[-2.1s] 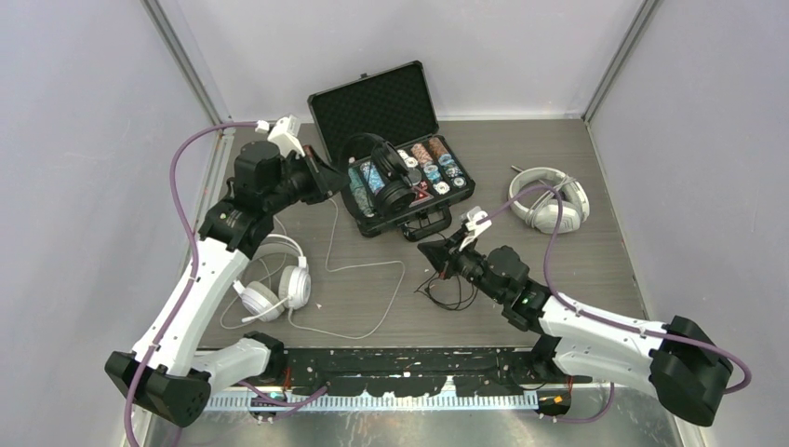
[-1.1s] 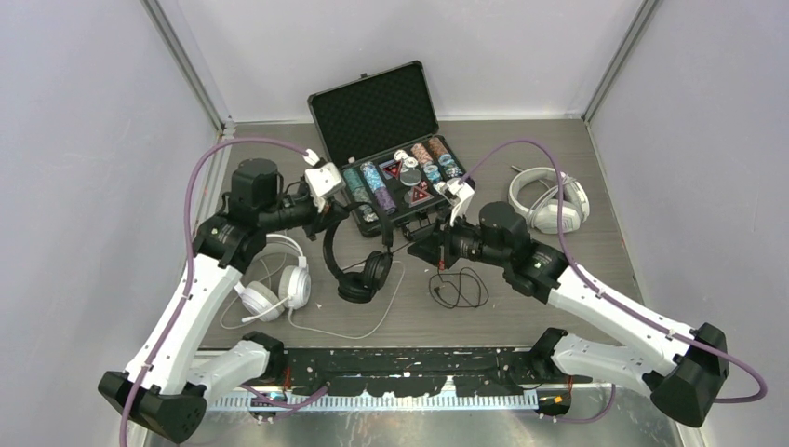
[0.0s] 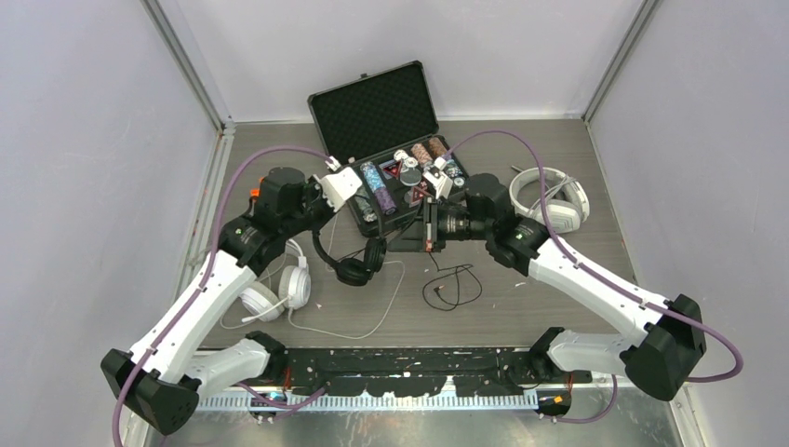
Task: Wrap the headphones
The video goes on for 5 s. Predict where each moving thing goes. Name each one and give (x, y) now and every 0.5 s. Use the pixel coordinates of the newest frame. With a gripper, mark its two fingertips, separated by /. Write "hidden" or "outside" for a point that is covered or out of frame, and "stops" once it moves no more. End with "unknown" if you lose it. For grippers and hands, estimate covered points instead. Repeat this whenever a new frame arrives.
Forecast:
black headphones: (350, 245) (357, 237) (361, 219) (361, 201) (361, 190) (370, 183) (376, 177) (377, 175) (374, 172) (361, 164) (354, 168)
robot's left gripper: (333, 204)/(333, 204) (331, 207)/(331, 207) (326, 202)/(326, 202) (323, 193)/(323, 193) (323, 190)/(323, 190) (332, 188)/(332, 188) (339, 184)/(339, 184) (343, 182)/(343, 182) (341, 180)/(342, 180) (326, 167)/(326, 167) (316, 167)/(316, 167)
robot's right gripper: (389, 247)/(389, 247) (362, 245)/(362, 245) (352, 255)/(353, 255) (358, 261)/(359, 260) (373, 266)/(375, 264) (376, 268)/(378, 265) (379, 270)/(379, 270) (381, 272)/(383, 269) (379, 278)/(379, 277) (397, 272)/(397, 272) (409, 265)/(409, 265)

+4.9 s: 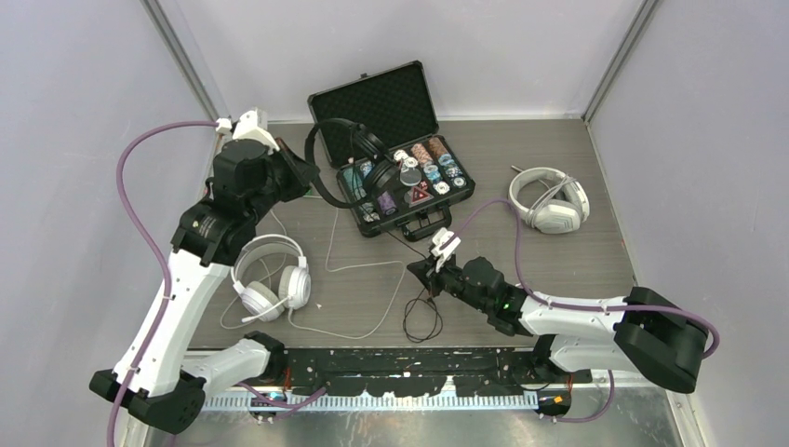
black headphones: (351, 164) (367, 189) (366, 220) (364, 251) (365, 257) (366, 262) (368, 263) (364, 249) (367, 230) (373, 206) (380, 184)
robot's left gripper: (316, 168)/(316, 168) (334, 177)/(334, 177) (339, 205)/(339, 205) (344, 220)/(344, 220) (349, 220)/(349, 220) (352, 222)/(352, 222) (357, 223)/(357, 223) (343, 216)/(344, 216) (339, 206)/(339, 206) (341, 196)/(341, 196) (347, 183)/(347, 182)
robot's right gripper: (409, 265)/(409, 265) (419, 255)/(419, 255) (426, 233)/(426, 233) (420, 225)/(420, 225) (422, 228)/(422, 228) (424, 225)/(424, 225) (425, 224)/(425, 224) (419, 223)/(419, 223) (381, 233)/(381, 233) (368, 250)/(368, 250) (388, 254)/(388, 254)

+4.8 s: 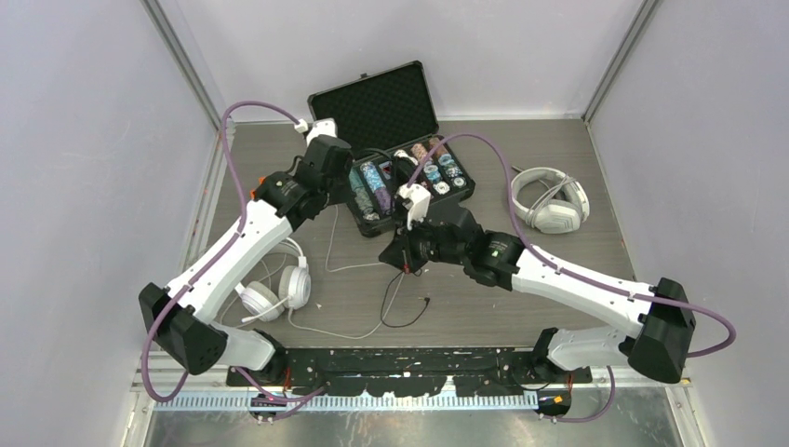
black headphones: (377, 188) (387, 174) (391, 172) (392, 172) (395, 180) (389, 208) (370, 245) (367, 242) (370, 238) (374, 229) (380, 212)
robot's left gripper: (346, 187)/(346, 187) (350, 178)/(350, 178) (354, 177)/(354, 177) (356, 178)/(356, 178) (358, 179)/(358, 179) (362, 191)/(362, 191) (356, 208)/(356, 208) (358, 197)/(358, 197) (351, 196)/(351, 196) (353, 200)/(353, 200) (344, 191)/(344, 191)
robot's right gripper: (382, 257)/(382, 257) (395, 251)/(395, 251) (397, 248)/(398, 248) (406, 239)/(409, 237) (411, 236)/(412, 236) (422, 230)/(422, 230) (413, 233)/(413, 233) (416, 249)/(416, 249) (411, 240)/(411, 240) (390, 242)/(391, 242) (379, 248)/(379, 248)

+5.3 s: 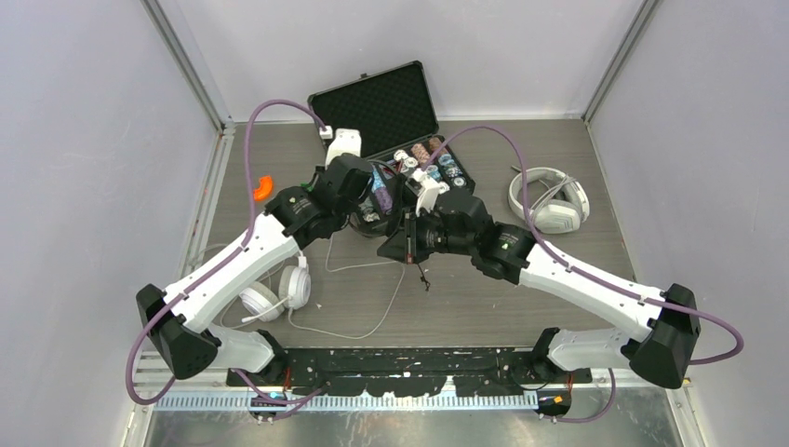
black headphones: (385, 201) (393, 189) (401, 183) (406, 180) (407, 179) (407, 180) (405, 180) (403, 202) (382, 239) (382, 252) (389, 249)
robot's left gripper: (343, 191)/(343, 191) (355, 188)/(355, 188) (361, 185)/(361, 185) (369, 181)/(369, 181) (368, 181)/(368, 181) (370, 183)/(370, 183) (368, 180)/(368, 180) (372, 188)/(372, 188) (374, 206)/(374, 206) (377, 211)/(377, 211) (382, 209)/(382, 209)
robot's right gripper: (379, 253)/(380, 252) (397, 264)/(398, 263) (404, 254)/(405, 253) (409, 253)/(410, 252) (413, 255)/(415, 254) (418, 260)/(420, 259) (426, 261)/(426, 261) (426, 260)/(426, 260) (425, 266)/(425, 266) (430, 275)/(430, 275) (432, 263)/(432, 263)

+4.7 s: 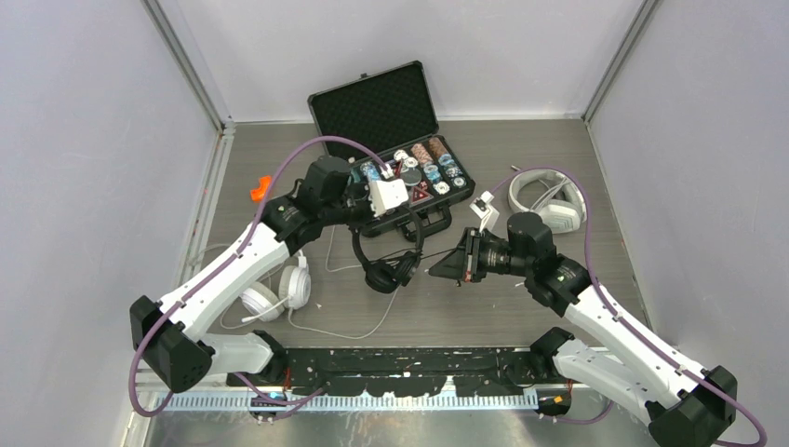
black headphones: (388, 251) (390, 248) (393, 247) (397, 253) (401, 258) (413, 257) (425, 257) (431, 247) (436, 237) (438, 228) (437, 225)
robot's left gripper: (380, 208)/(380, 208) (384, 206)/(384, 206) (380, 204)/(380, 204) (384, 207)/(384, 207) (383, 229)/(383, 229) (389, 236)/(389, 236) (396, 240)/(396, 240) (401, 233)/(401, 234) (405, 226)/(405, 226) (406, 218)/(406, 218) (404, 214)/(404, 214)
robot's right gripper: (431, 271)/(431, 271) (433, 257)/(433, 257) (428, 253)/(428, 253) (424, 247)/(424, 247) (425, 253)/(425, 254) (421, 259)/(422, 259) (422, 266)/(423, 266) (430, 254)/(434, 254) (436, 254)/(442, 254) (439, 254)/(451, 254) (459, 248)/(469, 248)

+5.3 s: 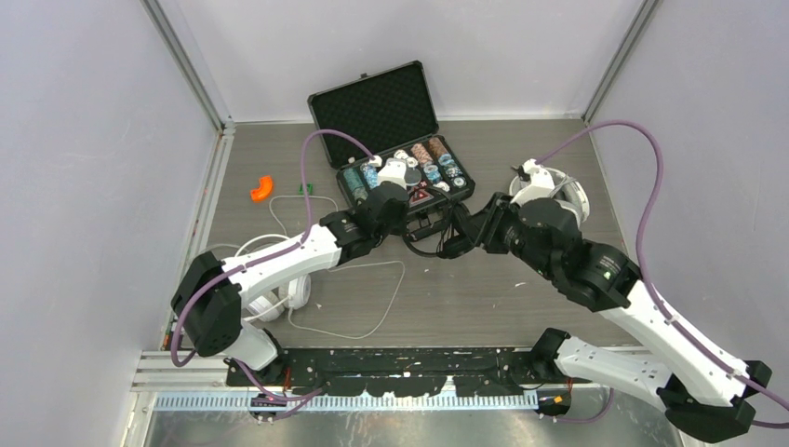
black headphones: (436, 223) (436, 221) (436, 221) (437, 224) (447, 232) (477, 239) (502, 245) stops
robot's left gripper: (404, 214)/(404, 214) (406, 210)/(406, 210) (405, 210)/(406, 210) (406, 215)/(406, 215) (417, 223)/(417, 223) (458, 234)/(458, 234) (471, 236)/(474, 237) (474, 234)/(483, 236) (458, 214)/(483, 220) (349, 210)/(389, 212) (255, 254)/(290, 243)
robot's right gripper: (461, 223)/(471, 224) (431, 221)/(437, 221) (431, 229)/(436, 228) (437, 233)/(441, 233) (455, 228)/(459, 228) (497, 228)/(510, 229) (505, 232)/(527, 235) (517, 230)/(538, 234) (514, 231)/(534, 236) (478, 244)/(500, 249) (457, 248)/(478, 253)

